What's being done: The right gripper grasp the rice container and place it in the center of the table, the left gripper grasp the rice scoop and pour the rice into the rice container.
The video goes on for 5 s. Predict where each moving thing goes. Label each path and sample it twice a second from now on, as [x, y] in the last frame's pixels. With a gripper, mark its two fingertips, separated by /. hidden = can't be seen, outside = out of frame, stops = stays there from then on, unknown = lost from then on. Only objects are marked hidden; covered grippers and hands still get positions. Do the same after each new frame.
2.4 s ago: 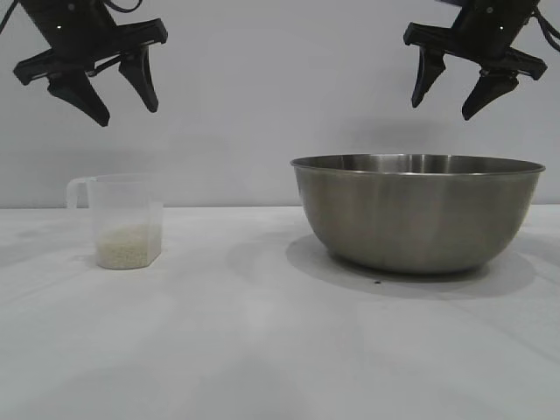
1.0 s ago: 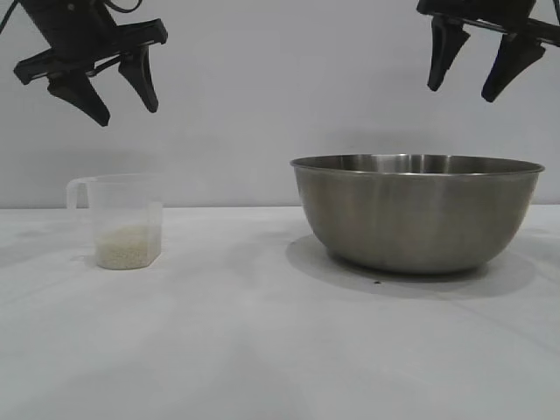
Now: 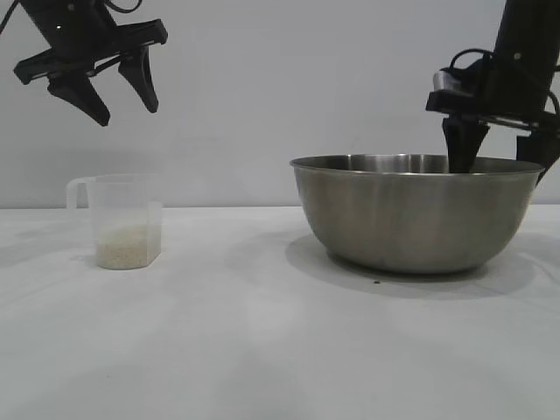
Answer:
stainless steel bowl: [417, 213] [399, 207] [382, 202] [365, 196] [340, 209] [316, 222] [311, 225] stops
right gripper: [458, 186]/[523, 194] [457, 183]/[508, 191] [456, 181]/[493, 189] [455, 179]/[478, 186] [427, 193]/[457, 203] [397, 207]/[436, 221] [392, 150]/[452, 164] [461, 56]/[533, 60] outside outside outside

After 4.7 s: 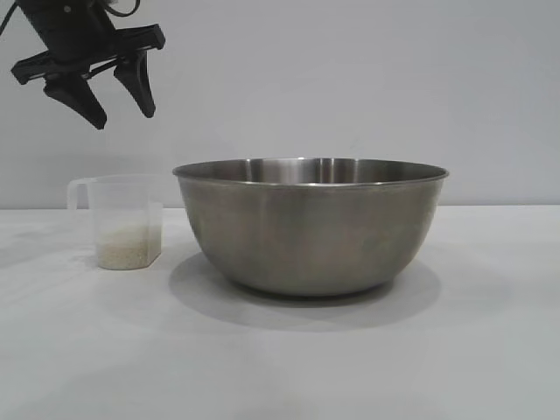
left gripper: [101, 129]/[150, 116] [101, 129]/[150, 117] [101, 129]/[150, 117] [86, 118]/[134, 112] [48, 83]/[102, 79] [2, 69]/[48, 64] outside outside outside outside outside

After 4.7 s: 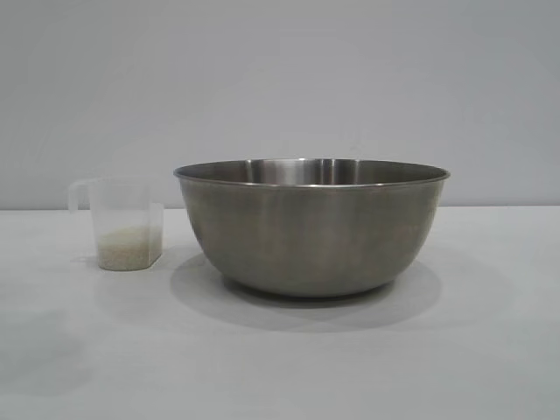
clear plastic measuring cup: [123, 220] [123, 220] [124, 221] [125, 221] [126, 221] [135, 221] [145, 204] [156, 161] [167, 118] [206, 49] [246, 26]
left gripper: outside outside [50, 201]/[43, 164] [70, 205]/[68, 174] [89, 210]/[94, 185] [107, 200]/[111, 186] [122, 178]/[127, 171] [135, 138]/[139, 131] [148, 97]/[151, 90] [171, 33]/[180, 24] [206, 1]/[213, 0]

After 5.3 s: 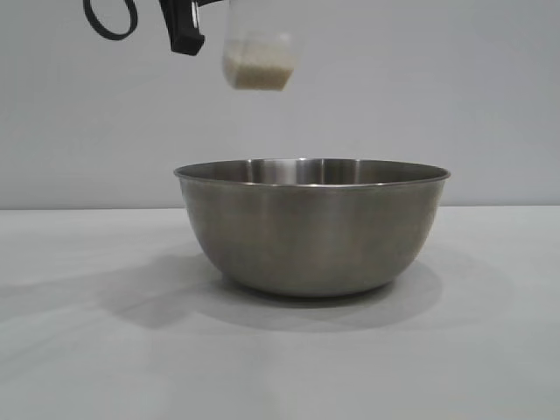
clear plastic measuring cup: [260, 41] [263, 41] [267, 39] [273, 36] [271, 33] [270, 28] [273, 23] [270, 19] [267, 15] [246, 22] [203, 43]
left gripper: [224, 0]/[233, 0] [227, 0]/[237, 0] [231, 0]/[241, 0] [238, 0]/[248, 0] [241, 0]/[249, 0] [243, 0]/[252, 0] [244, 2]/[253, 0] [239, 6]/[248, 1] [234, 10]/[243, 2] [221, 14]/[219, 12] [199, 19]/[173, 34]

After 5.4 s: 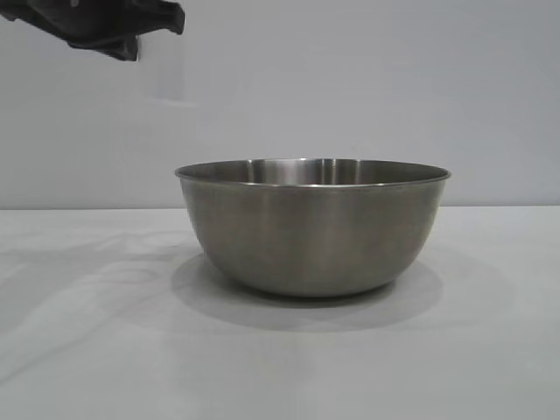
clear plastic measuring cup: [168, 60] [127, 110] [97, 158] [101, 195] [104, 224] stops
left gripper: [181, 23]/[136, 51] [145, 77]/[98, 100] [118, 129]/[70, 148] [115, 170]/[70, 187] [109, 203]/[67, 219] [89, 209]/[54, 226] [64, 215]/[47, 236] outside outside outside [26, 240]/[3, 262]

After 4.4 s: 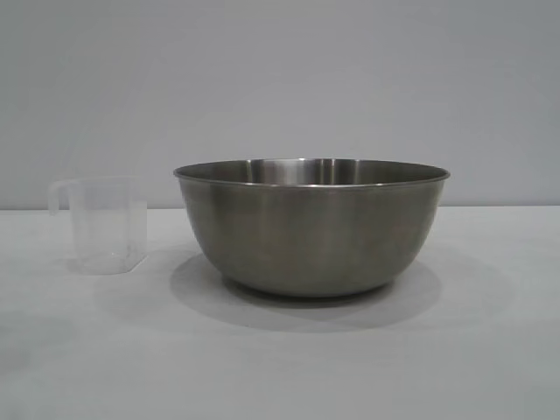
left gripper: outside [28, 254]/[4, 276] [17, 171]/[0, 192] [17, 57]/[0, 73] [28, 17]/[12, 33] outside outside outside outside outside outside

